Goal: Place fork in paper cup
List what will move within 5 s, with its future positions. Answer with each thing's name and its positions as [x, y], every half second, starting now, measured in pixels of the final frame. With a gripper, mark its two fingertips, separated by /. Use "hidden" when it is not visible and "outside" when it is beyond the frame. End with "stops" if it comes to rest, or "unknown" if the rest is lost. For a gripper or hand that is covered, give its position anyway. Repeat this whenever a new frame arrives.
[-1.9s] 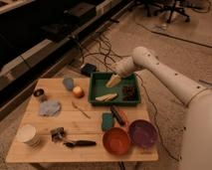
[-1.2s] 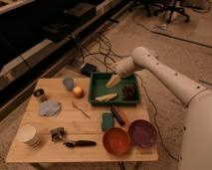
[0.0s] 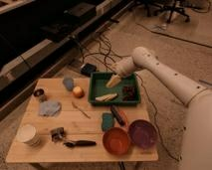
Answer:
robot's right gripper: [107, 86]/[110, 69] [96, 91]/[98, 72] [86, 96]/[86, 76] [81, 101]/[82, 82] [78, 106]/[77, 87] [78, 106]/[77, 87] [77, 110]/[76, 90] [74, 118]/[74, 98] [76, 118]/[77, 99] [76, 119]/[77, 101] [76, 118]/[76, 100]

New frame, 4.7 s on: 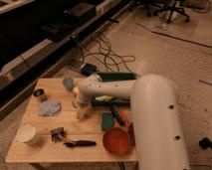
brown fork: [81, 110] [81, 110] [80, 109] [77, 108] [74, 103] [70, 100] [67, 98] [65, 97] [58, 93] [51, 92] [46, 94]
robot's right gripper: [76, 118]/[76, 100] [76, 117]/[75, 101] [73, 112]/[73, 106] [72, 109]/[72, 108] [70, 105]/[69, 104] [66, 101]/[66, 99] [63, 99]/[63, 98] [61, 98]/[61, 97] [55, 94]/[55, 93] [48, 92]/[47, 91] [39, 96]/[39, 95]

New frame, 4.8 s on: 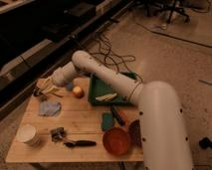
brown fork: [48, 93] [44, 96] [41, 98] [40, 98] [40, 98] [36, 99] [32, 100] [23, 103] [14, 106] [10, 111] [9, 116]
robot's right gripper: [43, 93]/[43, 92] [35, 98]/[34, 97] [33, 99]/[32, 97] [33, 99]/[32, 98] [33, 99]/[32, 98] [33, 99]/[32, 98] [26, 101]/[25, 100] [14, 104]/[13, 102] [5, 108]/[4, 107] outside outside

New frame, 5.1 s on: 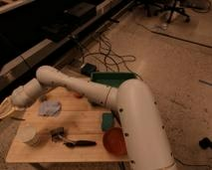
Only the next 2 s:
brown fork: [9, 117] [12, 122] [13, 125] [14, 128] [15, 129]
robot's right gripper: outside outside [1, 127]/[0, 126] [3, 129]/[2, 128] [6, 131]/[5, 129]

